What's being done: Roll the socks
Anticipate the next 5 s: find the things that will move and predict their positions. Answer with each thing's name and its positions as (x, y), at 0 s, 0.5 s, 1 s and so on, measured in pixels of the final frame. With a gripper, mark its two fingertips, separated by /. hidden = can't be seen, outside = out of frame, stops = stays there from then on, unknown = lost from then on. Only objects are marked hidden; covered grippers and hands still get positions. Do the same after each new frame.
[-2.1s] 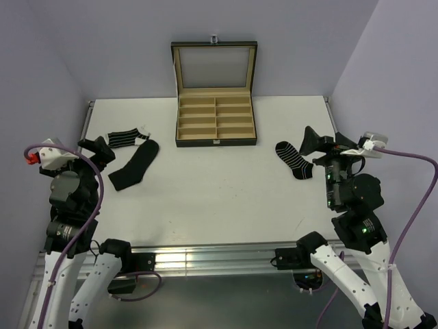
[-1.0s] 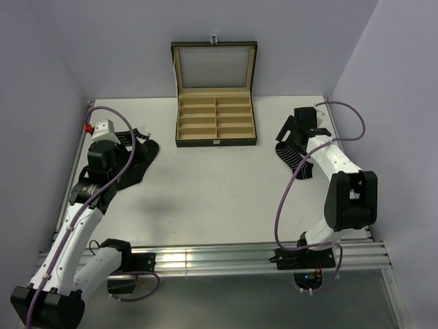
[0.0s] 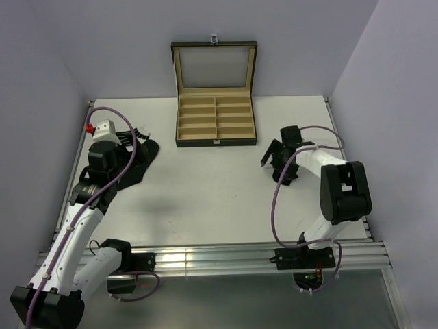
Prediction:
black sock with thin white stripes: (283, 167) (248, 172) (226, 175) (225, 176) stops
robot's left gripper: (121, 156)/(145, 147) (121, 155)/(144, 147) (121, 157)/(144, 148) (121, 157)/(144, 148) (123, 157)/(145, 149) (133, 160)/(155, 152) (134, 160)/(155, 152) (130, 160)/(152, 152) stops
robot's right gripper: (263, 166)/(281, 177) (211, 177)/(230, 183) (203, 163)/(223, 164) (214, 182)/(232, 179) (199, 187)/(216, 183) (227, 165)/(243, 166) (224, 163)/(245, 160) (217, 189)/(228, 180) (218, 196)/(226, 186) (215, 196)/(222, 187) (213, 195)/(219, 186)

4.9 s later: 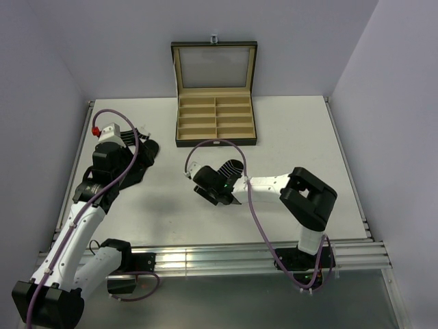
robot's left gripper: (130, 161)/(152, 152) (130, 161)/(152, 152) (131, 161)/(152, 153) (146, 167)/(167, 160) (171, 184)/(188, 177) (179, 186)/(192, 181) (185, 188)/(192, 185) (191, 183)/(197, 181) (193, 181)/(199, 179) (193, 178)/(197, 176) (194, 177)/(197, 175)
robot's right gripper: (213, 195)/(219, 186) (211, 194)/(216, 187) (210, 189)/(210, 189) (204, 188)/(204, 188) (204, 182)/(204, 182) (203, 183)/(203, 183) (203, 185)/(203, 185) (203, 185)/(203, 185) (203, 185)/(203, 185) (203, 185)/(203, 185) (204, 177)/(209, 177)

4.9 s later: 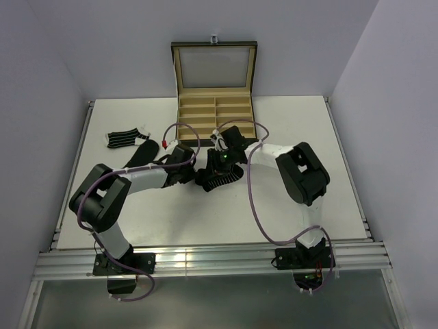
robot's left gripper: (194, 177)/(197, 175) (194, 176)/(197, 175) (194, 177)/(197, 175) (194, 177)/(197, 175) (191, 178)/(198, 174) (182, 189)/(191, 183) (190, 184)/(198, 179) (193, 181)/(199, 178) (197, 176)/(202, 174) stops
robot's right gripper: (203, 179)/(208, 179) (203, 183)/(208, 180) (202, 184)/(208, 180) (202, 188)/(206, 185) (202, 187)/(202, 187) (207, 183)/(207, 183) (206, 186)/(206, 186) (206, 184)/(206, 184) (207, 184)/(207, 184) (208, 179)/(214, 179) (204, 181)/(211, 178)

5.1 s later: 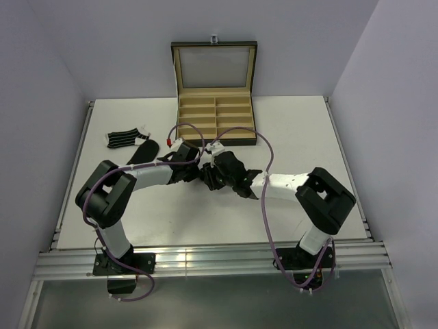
robot's left gripper: (198, 176)/(200, 175) (198, 176)/(200, 175) (197, 176)/(201, 174) (188, 184)/(200, 178) (195, 180)/(204, 175) (199, 177)/(204, 174) (202, 175)/(202, 175) (200, 177)/(200, 177) stops
robot's right gripper: (205, 181)/(211, 178) (207, 182)/(212, 179) (209, 181)/(209, 181) (212, 180)/(212, 180) (212, 180)/(212, 180) (212, 180)/(212, 180) (211, 179)/(213, 180) (208, 181)/(215, 178) (207, 190)/(213, 185) (205, 186)/(210, 182) (205, 185)/(206, 185)

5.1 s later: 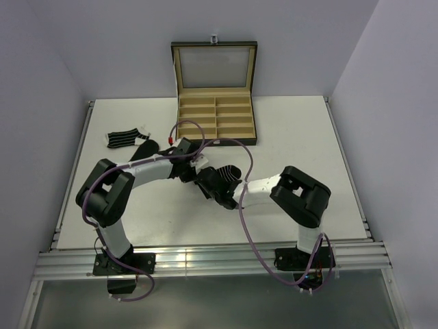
robot's left gripper: (197, 178)/(197, 178) (189, 187)/(198, 182) (193, 186)/(202, 179) (198, 183)/(204, 178) (204, 181)/(204, 181) (203, 181)/(204, 181) stops
robot's right gripper: (206, 184)/(206, 184) (208, 184)/(208, 184) (209, 187)/(209, 187) (210, 186)/(210, 186) (210, 186)/(212, 187) (223, 173)/(227, 174) (226, 169)/(229, 170) (215, 175)/(220, 173) (206, 186)/(208, 185) (206, 188)/(208, 187) (208, 189)/(211, 187)

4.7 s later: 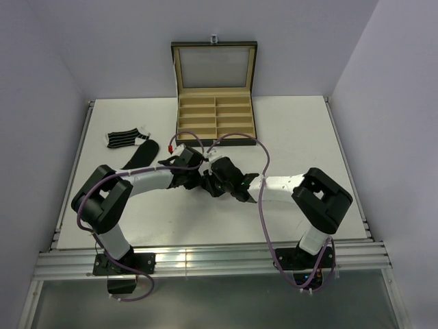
robot's right gripper: (207, 189)/(209, 188) (209, 188)/(212, 186) (209, 188)/(213, 186) (211, 187)/(211, 187) (212, 187)/(212, 187) (212, 187)/(212, 187) (213, 187)/(213, 187) (213, 186)/(217, 186) (213, 192)/(218, 189) (208, 192)/(212, 188) (204, 191)/(209, 188)

